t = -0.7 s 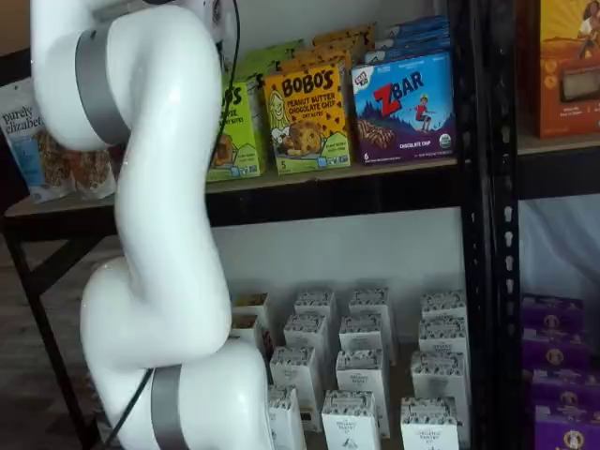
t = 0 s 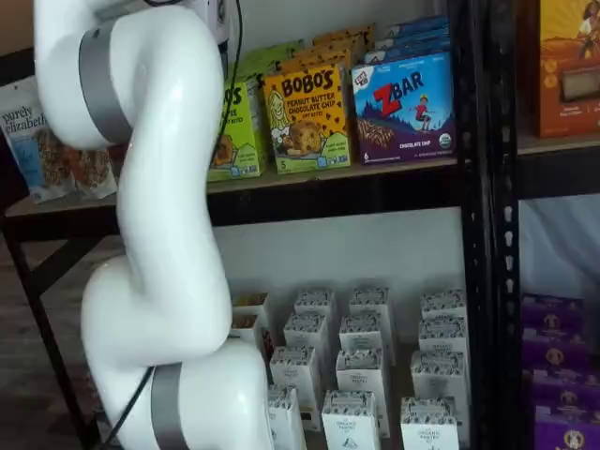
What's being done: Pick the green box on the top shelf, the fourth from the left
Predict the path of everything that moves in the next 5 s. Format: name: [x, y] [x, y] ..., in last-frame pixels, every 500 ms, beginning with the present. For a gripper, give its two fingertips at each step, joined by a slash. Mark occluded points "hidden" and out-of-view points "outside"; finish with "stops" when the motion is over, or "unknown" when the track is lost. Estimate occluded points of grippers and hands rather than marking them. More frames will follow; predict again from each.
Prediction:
white gripper with black fingers: [208, 81]/[227, 74] [213, 81]/[232, 74] [217, 81]/[236, 75] [222, 81]/[241, 75] [225, 84]/[245, 78] [223, 93]/[244, 86] [221, 100]/[242, 93] [222, 102]/[240, 96] stops

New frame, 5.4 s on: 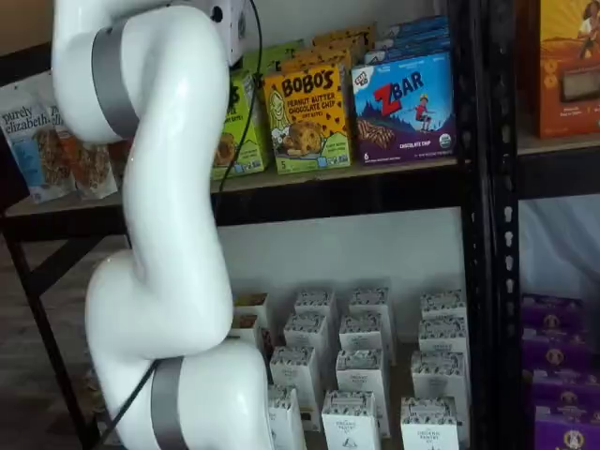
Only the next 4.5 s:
green Bobo's apple pie box: [226, 127] [226, 125] [225, 123] [224, 123] [224, 124] [229, 129] [235, 135] [238, 143] [240, 153] [242, 164]
white gripper with black fingers: [221, 101]/[235, 97] [221, 99]/[235, 94] [220, 98]/[234, 93] [219, 97]/[233, 92] [219, 98]/[233, 93] [224, 104]/[237, 97] [231, 109]/[244, 103] [236, 118]/[250, 111] [239, 129]/[253, 122] [242, 140]/[256, 132]

